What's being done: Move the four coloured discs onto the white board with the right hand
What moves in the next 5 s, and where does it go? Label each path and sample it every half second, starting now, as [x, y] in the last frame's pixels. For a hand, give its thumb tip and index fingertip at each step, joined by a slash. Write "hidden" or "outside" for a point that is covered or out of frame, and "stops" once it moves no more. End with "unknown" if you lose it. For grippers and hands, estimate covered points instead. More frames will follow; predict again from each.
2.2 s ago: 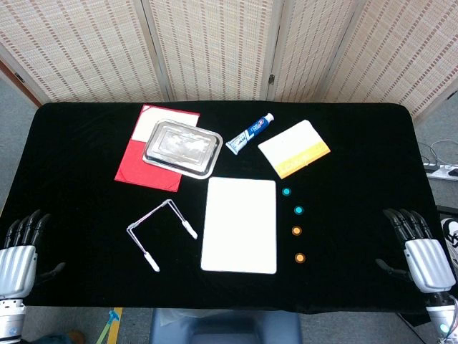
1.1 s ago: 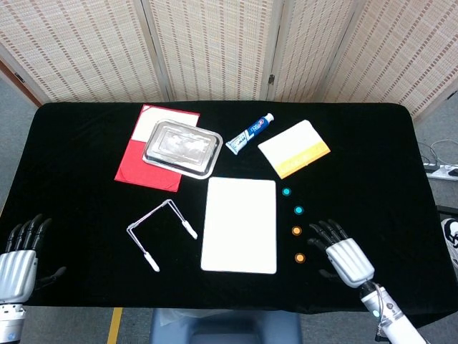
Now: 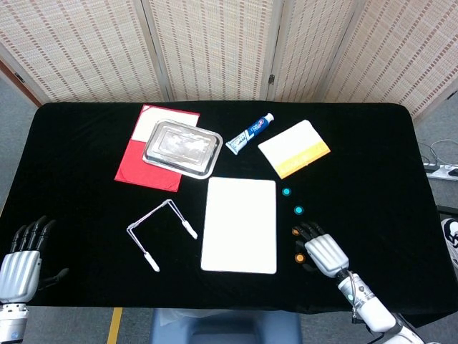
orange disc: [300, 258] [299, 257] [283, 251] [253, 248] [234, 247] stops
orange disc: [296, 231] [296, 231] hidden hidden [296, 231] hidden [296, 231] [297, 231] [294, 233] [269, 240] [250, 247]
right robot hand: [303, 264]/[297, 249] [301, 262]/[297, 251] [285, 257]/[279, 245] [259, 253]/[245, 234] [254, 248]/[235, 221] [293, 239]/[284, 221] [304, 238]/[297, 223] [300, 237]/[296, 225] [298, 237]/[293, 226] [273, 245]/[267, 234] [255, 251]/[248, 241]

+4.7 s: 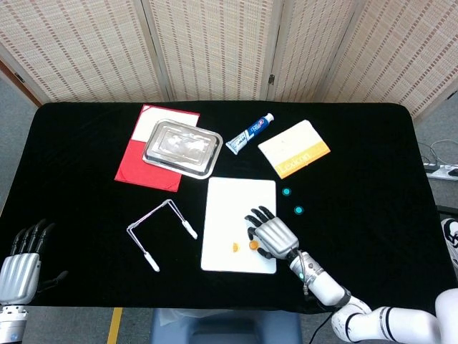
teal disc: [298, 210] [298, 210] hidden [298, 210] [298, 210] [298, 210] [298, 210] [279, 213] [252, 217] [237, 219] [234, 220]
right robot hand: [258, 249]/[251, 239] [254, 252]/[246, 242] [271, 238]/[263, 223] [300, 224]/[295, 208] [303, 218]/[299, 205] [301, 216]/[298, 204] [300, 215]/[297, 204] [282, 219]/[277, 208] [255, 222]/[250, 212] [239, 224]/[234, 214] [246, 217]/[238, 201]

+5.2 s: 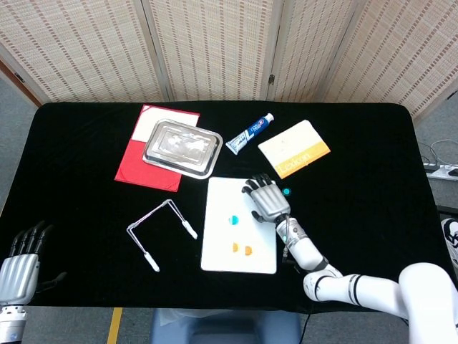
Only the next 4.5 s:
teal disc: [286, 191] [286, 191] [286, 191] [286, 191] [286, 192] [275, 201] [255, 217] [247, 222] stops
right robot hand: [253, 212]/[243, 191] [283, 201]/[277, 185] [287, 198]/[282, 185] [288, 198]/[284, 186] [288, 197]/[284, 186] [277, 207]/[272, 196] [257, 222]/[251, 212] [249, 227]/[243, 217] stops

